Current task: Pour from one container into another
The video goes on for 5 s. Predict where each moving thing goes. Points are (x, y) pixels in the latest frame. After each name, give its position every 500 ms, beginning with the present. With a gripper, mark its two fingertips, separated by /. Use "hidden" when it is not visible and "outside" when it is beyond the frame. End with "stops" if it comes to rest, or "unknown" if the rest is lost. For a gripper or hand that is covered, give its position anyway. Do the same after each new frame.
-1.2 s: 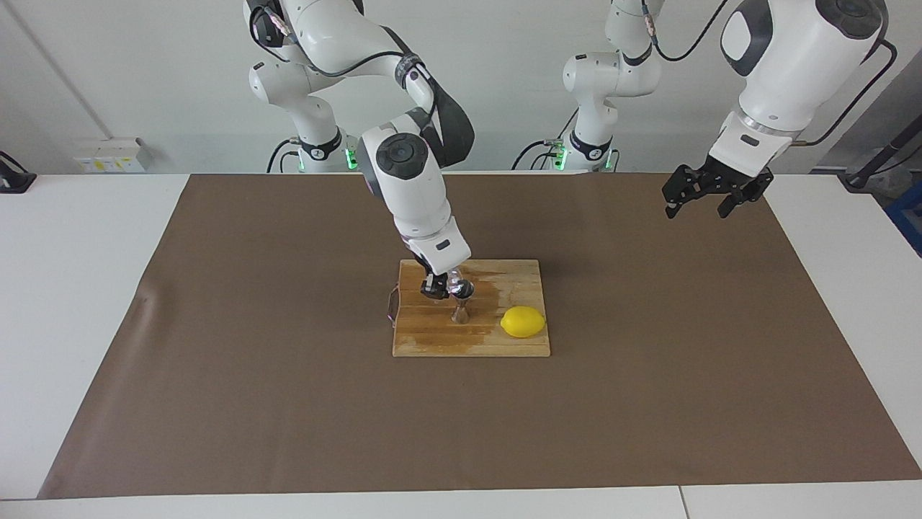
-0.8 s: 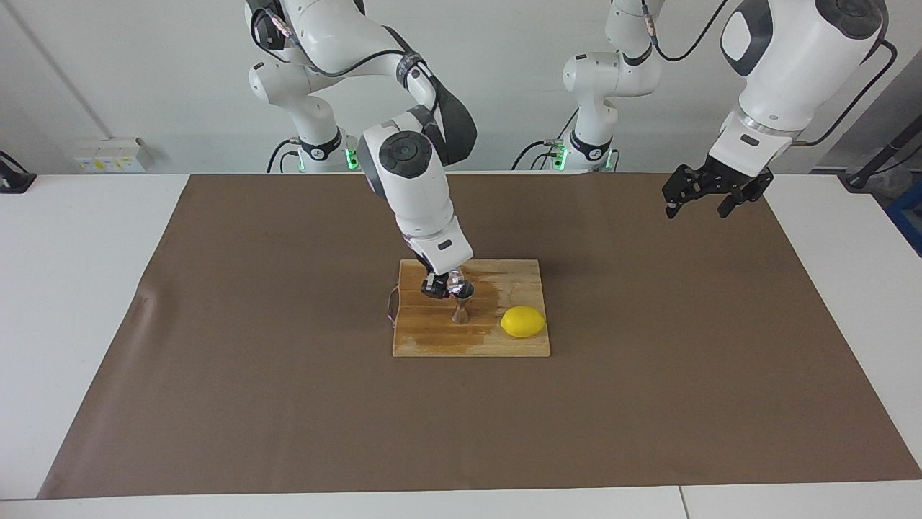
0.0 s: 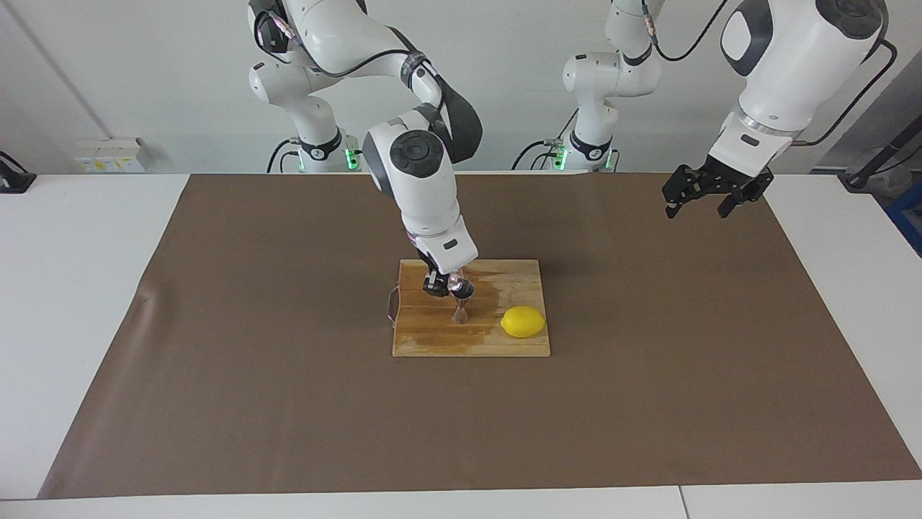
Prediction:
small clear glass: (457, 281) (458, 282) (460, 284) (440, 279) (350, 280) (270, 286) (241, 293) (240, 302) (237, 310) (242, 314) (244, 315)
robot's right gripper: (445, 293)/(451, 273) (445, 293)/(452, 274) (450, 298)/(456, 279) (436, 298)/(445, 277) (350, 300)/(360, 278) (269, 306)/(280, 284) (237, 306)/(247, 285) (245, 317)/(253, 298) (236, 324)/(247, 306) (242, 328)/(253, 310) (244, 330)/(255, 313)

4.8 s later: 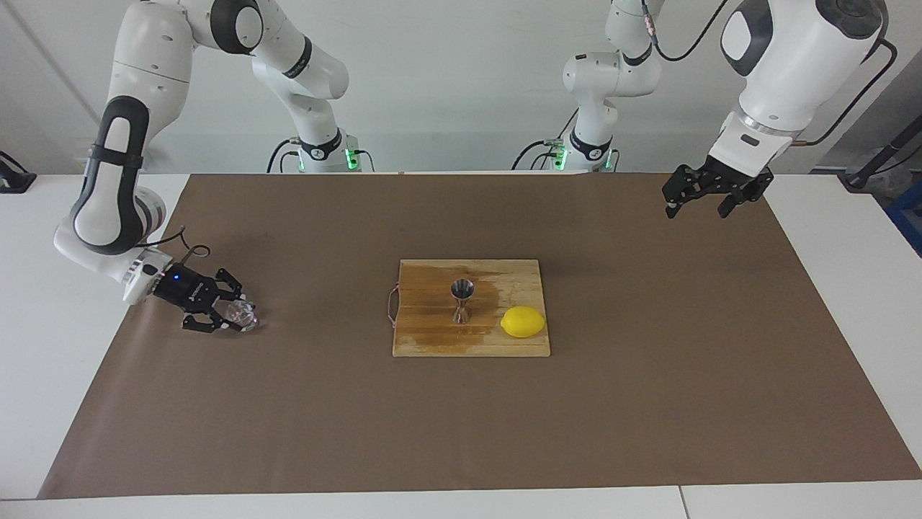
robot's right gripper: (243, 329)/(254, 311) (244, 331)/(256, 313) (251, 328)/(264, 306) (252, 327)/(264, 305) (236, 334)/(254, 302) (222, 325)/(246, 286) (188, 319)/(230, 288) (218, 308)/(270, 298) (185, 245)/(237, 246) (169, 196)/(221, 199) (171, 193)/(226, 196)

